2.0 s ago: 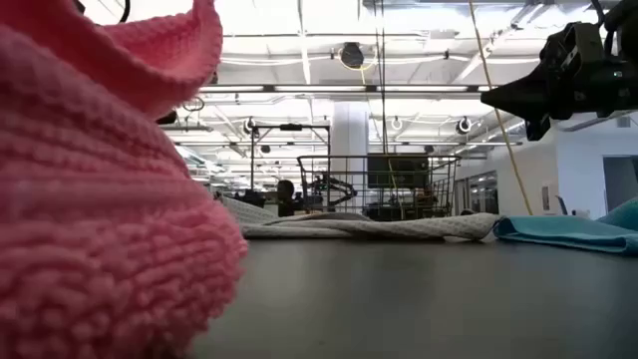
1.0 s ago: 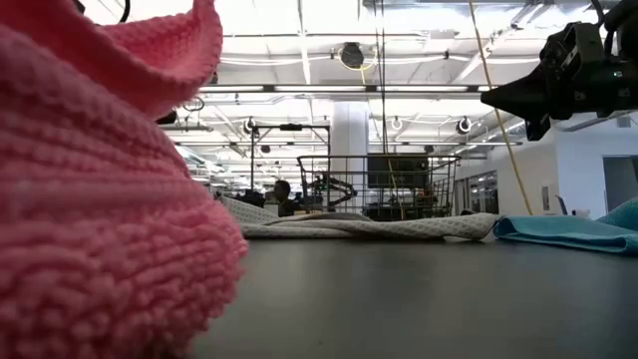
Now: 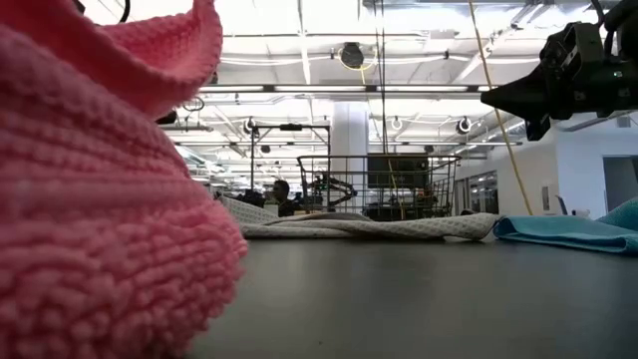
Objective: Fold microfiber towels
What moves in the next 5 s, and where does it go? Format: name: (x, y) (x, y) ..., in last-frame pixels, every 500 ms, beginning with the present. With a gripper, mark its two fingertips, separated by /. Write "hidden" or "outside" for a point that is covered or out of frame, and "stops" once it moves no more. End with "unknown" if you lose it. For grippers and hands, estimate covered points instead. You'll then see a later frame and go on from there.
left gripper: (199, 82)/(199, 82) (199, 82)/(199, 82) (199, 82)/(199, 82) (198, 81)/(198, 81) (193, 76)/(193, 76) (183, 76)/(183, 76) (181, 76)/(181, 76) (185, 82)/(183, 82) (189, 88)/(184, 88) (192, 95)/(185, 95) (167, 145)/(159, 145)
right gripper: (480, 96)/(480, 100) (480, 96)/(480, 100) (480, 96)/(480, 100) (480, 96)/(480, 100) (480, 96)/(480, 100) (497, 20)/(497, 23) (504, 7)/(503, 12) (480, 6)/(480, 14) (457, 5)/(456, 17) (433, 4)/(433, 19) (410, 6)/(409, 11)

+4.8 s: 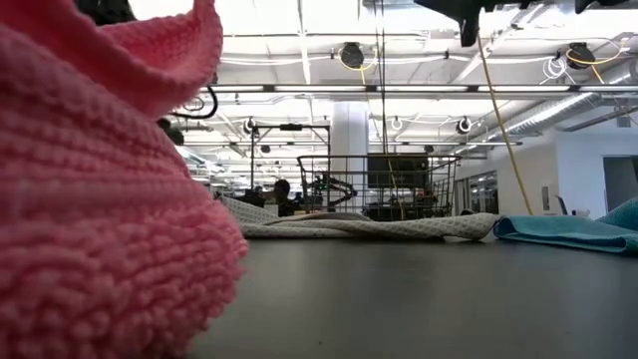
left gripper: (167, 135)/(159, 135) (167, 162)/(158, 162) (169, 185)/(159, 185) (179, 189)/(166, 190) (188, 196)/(174, 198) (211, 195)/(200, 198) (207, 195)/(199, 197) (209, 189)/(204, 191) (218, 185)/(215, 187) stops
right gripper: (415, 0)/(414, 2) (403, 14)/(402, 24) (378, 39)/(378, 55) (348, 80)/(351, 93) (292, 146)/(298, 152) (270, 167)/(279, 173) (241, 171)/(257, 178) (232, 200)/(248, 204) (233, 217)/(251, 219) (229, 214)/(251, 215) (237, 218)/(246, 219)

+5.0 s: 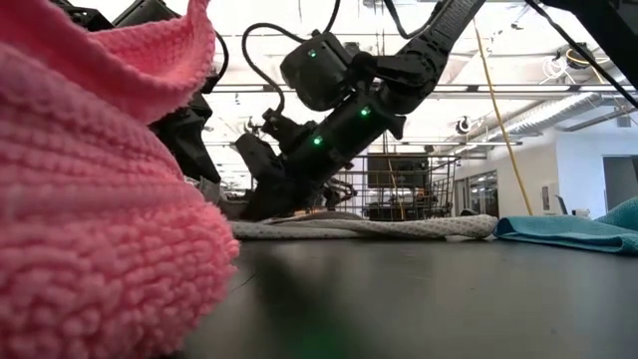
gray waffle-weave towel: (337, 223) (299, 189) (304, 130) (317, 131) (322, 128) (317, 127) (317, 138) (331, 153) (351, 155) (366, 162) (367, 189)
left gripper: (220, 182)/(217, 184) (234, 131)/(232, 133) (207, 0)/(207, 0) (219, 14)/(218, 14) (230, 18)/(228, 20) (220, 28)/(218, 30) (198, 53)/(196, 54) (174, 82)/(172, 83) (168, 91)/(166, 92) (184, 100)/(182, 101) (210, 138)/(207, 139)
right gripper: (237, 218)/(246, 219) (294, 112)/(297, 115) (360, 34)/(363, 38) (374, 23)/(375, 27) (382, 11)/(383, 16) (390, 4)/(391, 8) (410, 12)/(413, 15) (442, 35)/(445, 37) (491, 38)/(494, 40) (503, 66)/(507, 68) (459, 130)/(462, 132)

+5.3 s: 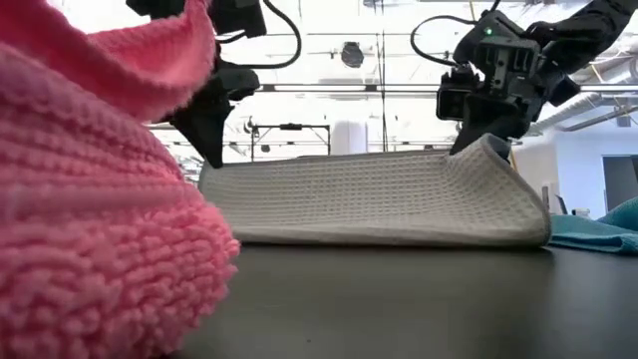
gray waffle-weave towel: (371, 200) (364, 203) (367, 212) (367, 218) (361, 230) (361, 230) (361, 230) (360, 231) (359, 233) stops
left gripper: (220, 168)/(217, 169) (248, 164)/(245, 165) (257, 185)/(254, 186) (256, 195)/(252, 197) (228, 199)/(221, 202) (233, 194)/(227, 196) (218, 210)/(214, 211) (190, 223)/(186, 224) (168, 228)/(164, 229) (150, 218)/(146, 219) (171, 176)/(166, 177)
right gripper: (449, 154)/(452, 156) (445, 177)/(449, 179) (445, 189)/(448, 191) (451, 196)/(453, 197) (472, 212)/(467, 209) (462, 197)/(457, 194) (464, 206)/(458, 203) (466, 226)/(460, 224) (482, 231)/(476, 229) (491, 221)/(485, 218) (449, 178)/(443, 172)

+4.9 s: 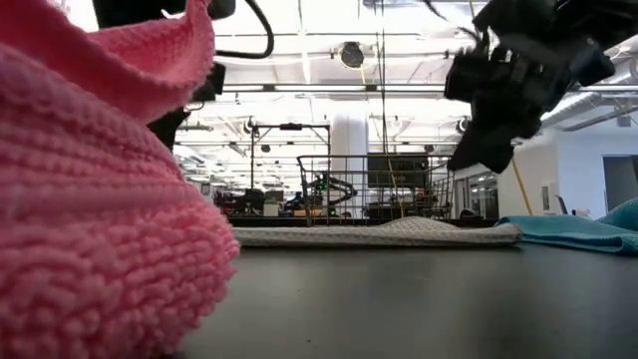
left gripper: (167, 173)/(162, 174) (190, 186)/(185, 187) (224, 187)/(219, 188) (227, 188)/(222, 189) (227, 188)/(222, 189) (227, 188)/(222, 189) (227, 188)/(222, 189) (227, 188)/(222, 189) (227, 188)/(222, 189) (227, 188)/(222, 189) (221, 190)/(216, 191)
right gripper: (452, 171)/(447, 167) (445, 199)/(439, 189) (479, 195)/(472, 190) (520, 197)/(509, 193) (516, 207)/(506, 204) (517, 213)/(503, 209) (532, 206)/(498, 200) (529, 228)/(489, 214) (519, 240)/(484, 224) (507, 241)/(484, 221) (531, 238)/(524, 227)

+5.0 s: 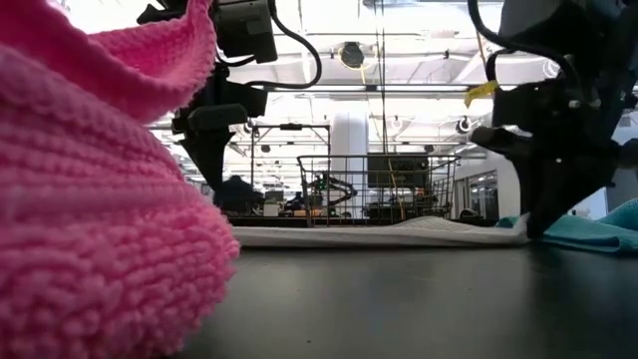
gray waffle-weave towel: (363, 234) (355, 223) (326, 210) (304, 202) (292, 202) (272, 200) (260, 221) (257, 232) (265, 232) (311, 232) (379, 231)
left gripper: (221, 190)/(216, 191) (212, 190)/(207, 191) (164, 174)/(159, 175) (134, 164)/(129, 165) (131, 162)/(126, 163) (128, 159)/(123, 160) (129, 147)/(124, 148) (142, 149)/(137, 150) (167, 159)/(162, 160) (213, 170)/(208, 171) (305, 193)/(300, 194)
right gripper: (531, 238)/(524, 227) (468, 174)/(464, 164) (385, 140)/(377, 129) (323, 123)/(313, 112) (294, 133)/(285, 122) (256, 131)/(247, 123) (232, 132)/(223, 119) (279, 176)/(271, 165) (332, 215)/(325, 208) (389, 202)/(381, 197) (414, 135)/(408, 129)

